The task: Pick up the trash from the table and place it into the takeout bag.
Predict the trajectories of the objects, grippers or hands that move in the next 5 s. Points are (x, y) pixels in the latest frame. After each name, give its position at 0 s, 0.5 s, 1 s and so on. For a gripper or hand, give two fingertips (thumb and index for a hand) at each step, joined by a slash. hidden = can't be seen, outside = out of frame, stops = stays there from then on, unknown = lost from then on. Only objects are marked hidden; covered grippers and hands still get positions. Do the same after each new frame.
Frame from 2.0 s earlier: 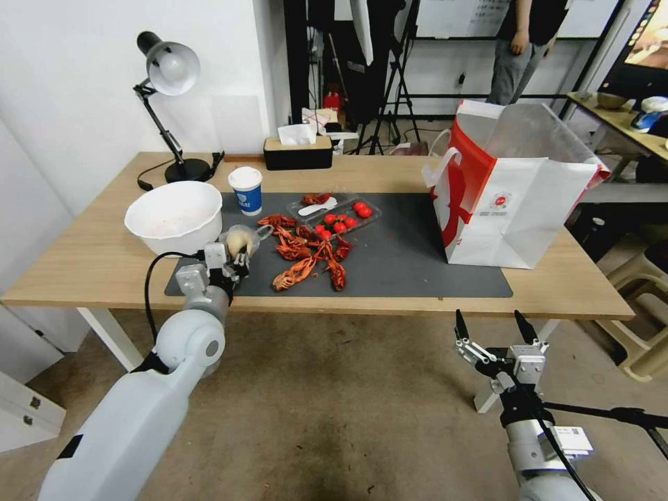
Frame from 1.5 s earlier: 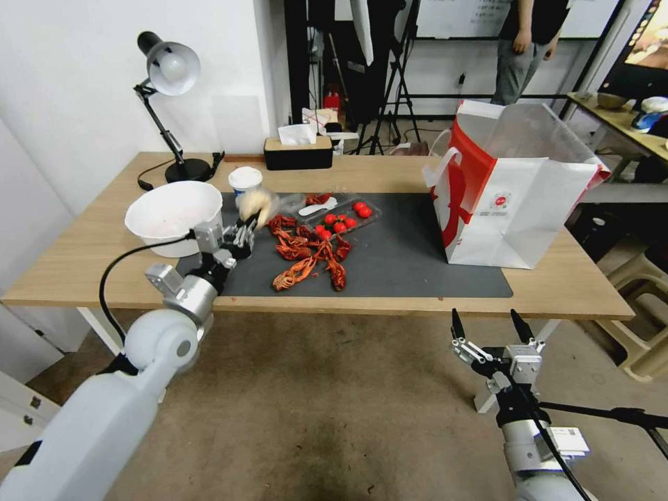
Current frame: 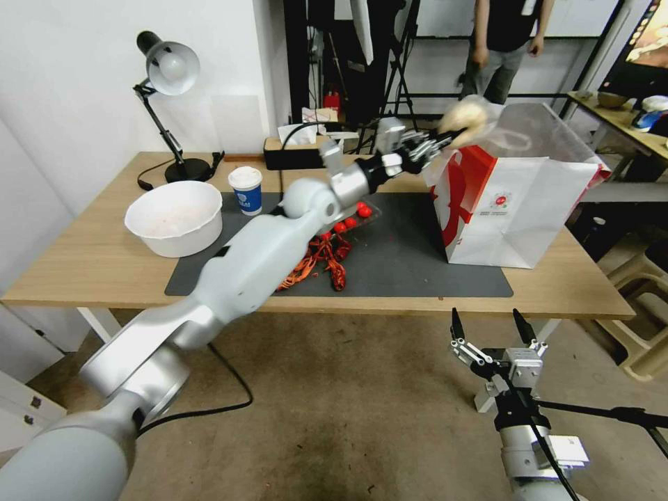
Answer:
clear plastic container with beige contents: (475, 122) (490, 121) (505, 120) hidden hidden hidden hidden hidden hidden hidden hidden
human hand on the left: (484, 63)/(480, 68) (488, 60)/(484, 66) (491, 58)/(487, 63) (495, 63)/(491, 68) (499, 71)/(494, 77) (503, 80)/(498, 87) (494, 80)/(489, 86) (489, 80)/(484, 87) (500, 86)/(496, 92) (511, 92)/(507, 98) (502, 93)/(497, 99)
human hand on the right: (532, 51)/(534, 56) (535, 55)/(537, 61) (537, 60)/(539, 66) (540, 63)/(542, 69) (544, 66)/(546, 71) (548, 68)/(550, 73) (554, 71)/(555, 77) (558, 74)/(559, 80) outside outside outside
robot's left gripper: (464, 126)/(465, 127) (528, 93)/(530, 94) (505, 111)/(507, 113) (502, 118)/(512, 135) (495, 101)/(516, 141) (480, 77)/(525, 103) (383, 92)/(431, 104) (332, 128)/(379, 135) (287, 172)/(332, 176) (245, 204)/(293, 207) (212, 260)/(262, 261)

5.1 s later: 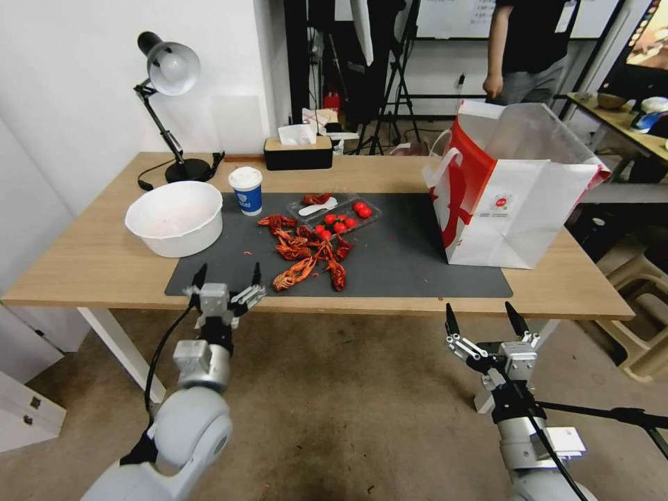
human hand on the left: (499, 93)/(494, 99) (523, 85)/(517, 90) (564, 79)/(558, 85) (556, 79)/(551, 85) (546, 69)/(540, 75) outside outside outside outside outside outside
robot's left gripper: (207, 267)/(257, 265) (194, 287)/(245, 281) (206, 272)/(254, 267) (223, 245)/(266, 240) (243, 223)/(285, 219) (251, 207)/(291, 205) (238, 202)/(277, 198) (235, 198)/(273, 192) (231, 197)/(267, 191) (235, 198)/(270, 192) (241, 199)/(265, 195)

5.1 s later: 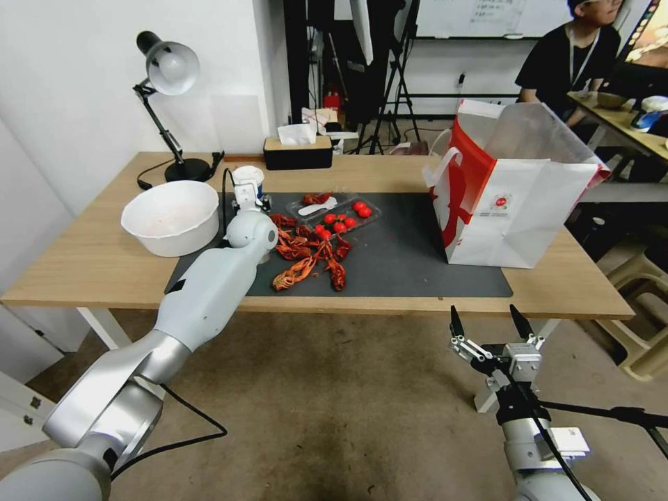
blue paper cup with white lid: (248, 189) (268, 159) (342, 97) (460, 65) (531, 69) (519, 96) (507, 122) hidden hidden hidden hidden
robot's left gripper: (243, 199)/(263, 195) (271, 162)/(276, 161) (348, 98)/(350, 99) (466, 62)/(467, 62) (532, 81)/(533, 83) (494, 106)/(494, 107) (492, 102)/(495, 117) (492, 88)/(497, 131) (484, 68)/(502, 117) (469, 96)/(519, 116) (395, 110)/(445, 116)

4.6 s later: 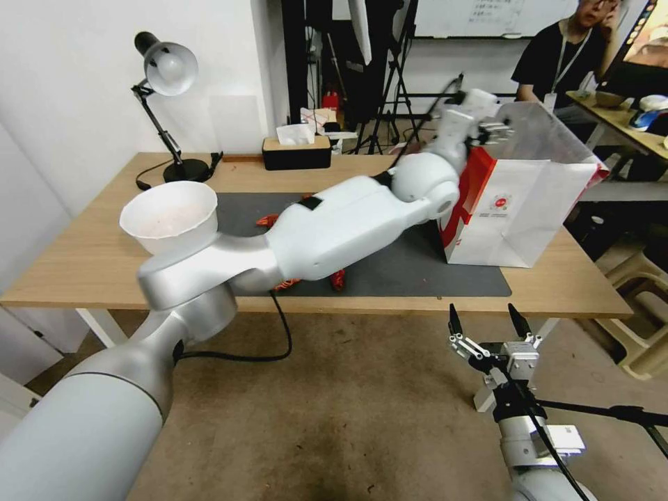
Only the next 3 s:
robot's left gripper: (454, 99)/(506, 114) (391, 113)/(441, 118) (333, 145)/(380, 150) (275, 187)/(321, 191) (224, 229)/(272, 231) (197, 270)/(248, 269) (188, 288)/(241, 284)

